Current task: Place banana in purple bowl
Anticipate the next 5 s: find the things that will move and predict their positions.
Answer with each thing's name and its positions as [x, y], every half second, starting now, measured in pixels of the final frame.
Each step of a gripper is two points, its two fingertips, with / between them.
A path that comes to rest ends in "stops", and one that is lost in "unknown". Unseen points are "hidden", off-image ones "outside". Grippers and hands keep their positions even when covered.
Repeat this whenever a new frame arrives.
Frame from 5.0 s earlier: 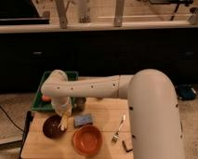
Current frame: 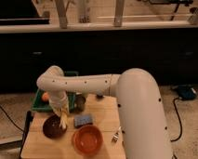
yellow banana: [64, 119] [63, 119] [63, 120] [63, 120] [62, 120] [62, 120] [61, 120] [60, 121] [59, 123] [58, 124] [56, 125]
robot's right gripper: [67, 116]/[58, 118] [66, 116]/[59, 118] [66, 116]/[59, 118] [66, 116]/[59, 118] [66, 117]/[60, 118] [67, 116]/[59, 119] [60, 118]/[59, 119] [58, 120]/[56, 121] [63, 119]/[48, 124] [66, 117]/[43, 126] [67, 118]/[43, 127]

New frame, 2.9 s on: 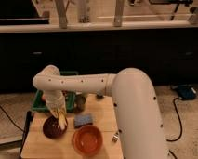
yellow banana: [62, 120] [60, 121] [59, 122] [58, 124] [57, 125] stops
robot's right gripper: [61, 118]/[59, 118] [58, 120]/[57, 120] [61, 119]/[50, 124] [66, 117]/[43, 126] [66, 118]/[43, 127] stops

